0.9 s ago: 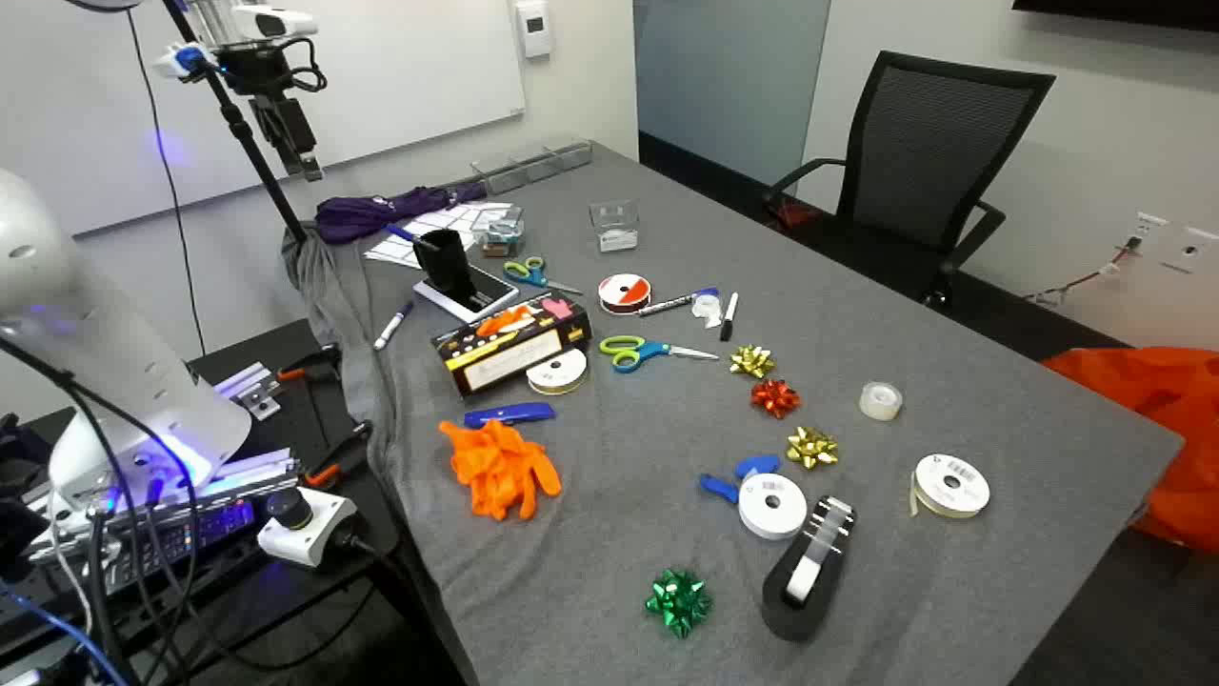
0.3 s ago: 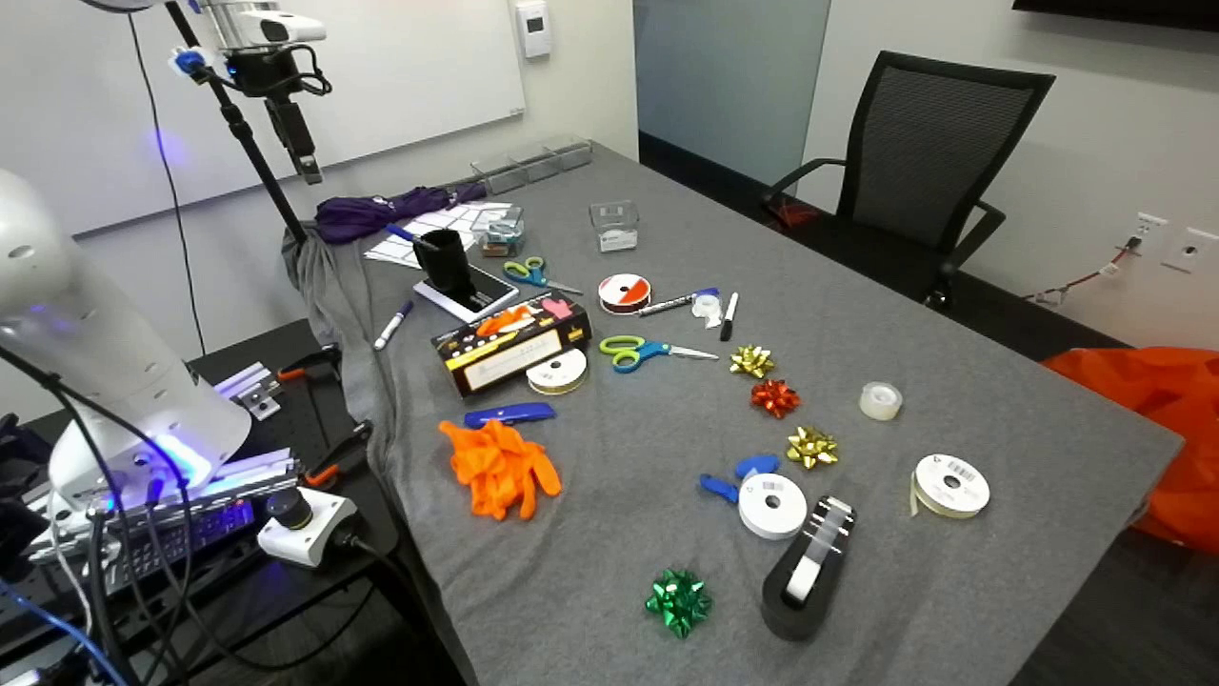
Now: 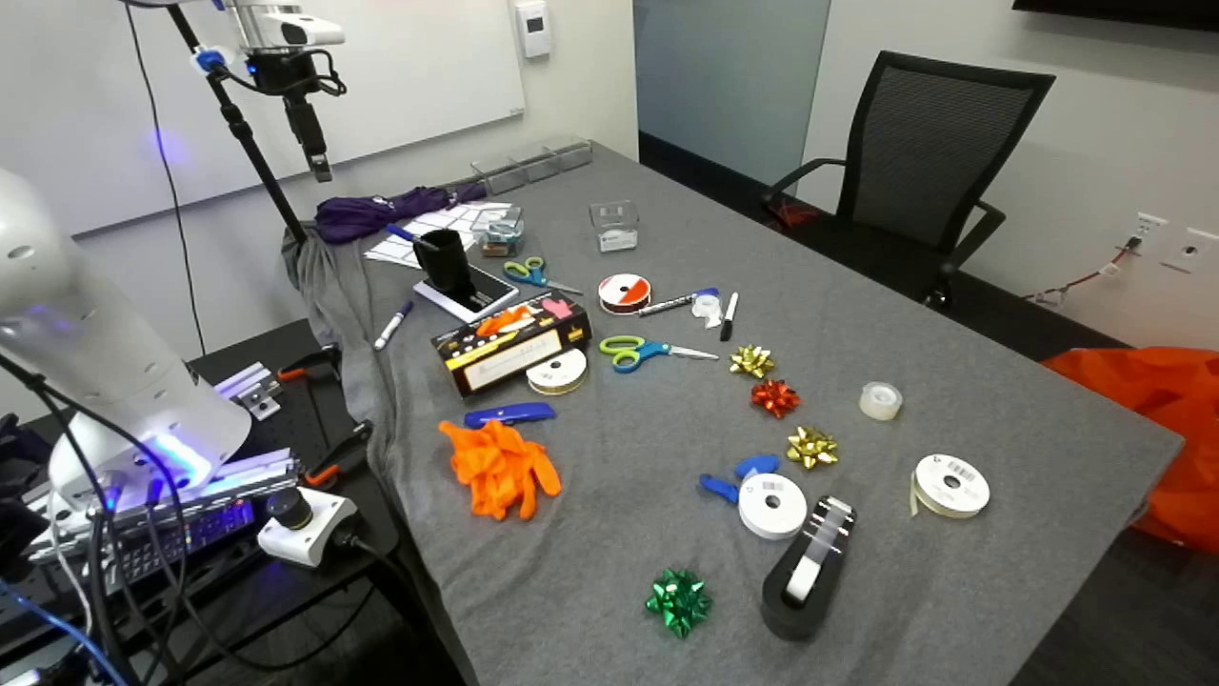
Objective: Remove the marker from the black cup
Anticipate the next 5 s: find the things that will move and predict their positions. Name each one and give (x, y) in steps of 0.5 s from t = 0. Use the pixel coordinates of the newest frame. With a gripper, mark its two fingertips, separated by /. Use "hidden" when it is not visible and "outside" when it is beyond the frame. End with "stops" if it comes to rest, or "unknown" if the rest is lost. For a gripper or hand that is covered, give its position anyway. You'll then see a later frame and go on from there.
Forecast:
blue-capped marker: (423, 246) (423, 246) (423, 246) (423, 246) (423, 246) (426, 248) (425, 244) (399, 211) (370, 174) (389, 137) (437, 117)
gripper: (328, 177)/(319, 167) (349, 186)/(339, 173) (389, 204)/(379, 190) (414, 228)/(405, 216) (414, 240)/(404, 229) (409, 248)/(403, 241) (406, 245)/(404, 243) (381, 229)/(379, 226) (341, 182)/(338, 178) (345, 123)/(341, 119) (410, 117)/(408, 112)

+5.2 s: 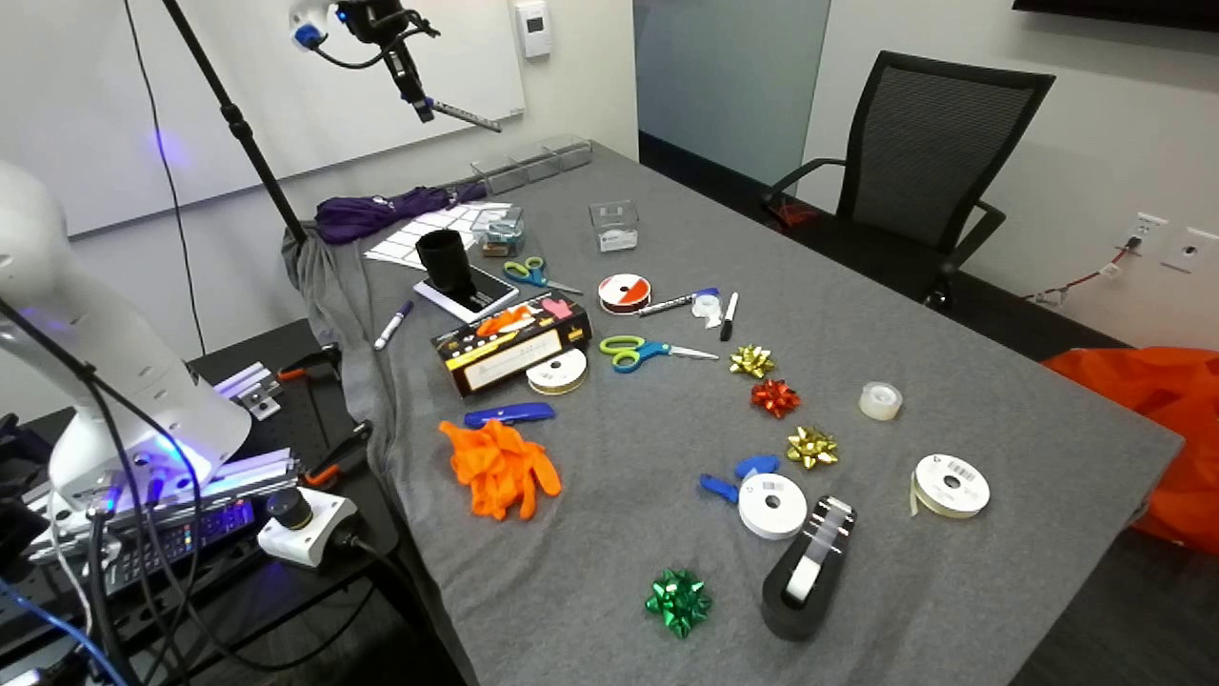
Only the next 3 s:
blue-capped marker: (461, 114) (513, 137) (562, 163) (592, 184) (615, 201) (617, 262) (617, 271)
gripper: (430, 117)/(428, 112) (482, 136)/(482, 131) (538, 164)/(539, 159) (567, 188)/(568, 183) (589, 203)/(591, 199) (600, 212)/(603, 203) (586, 203)/(593, 186)

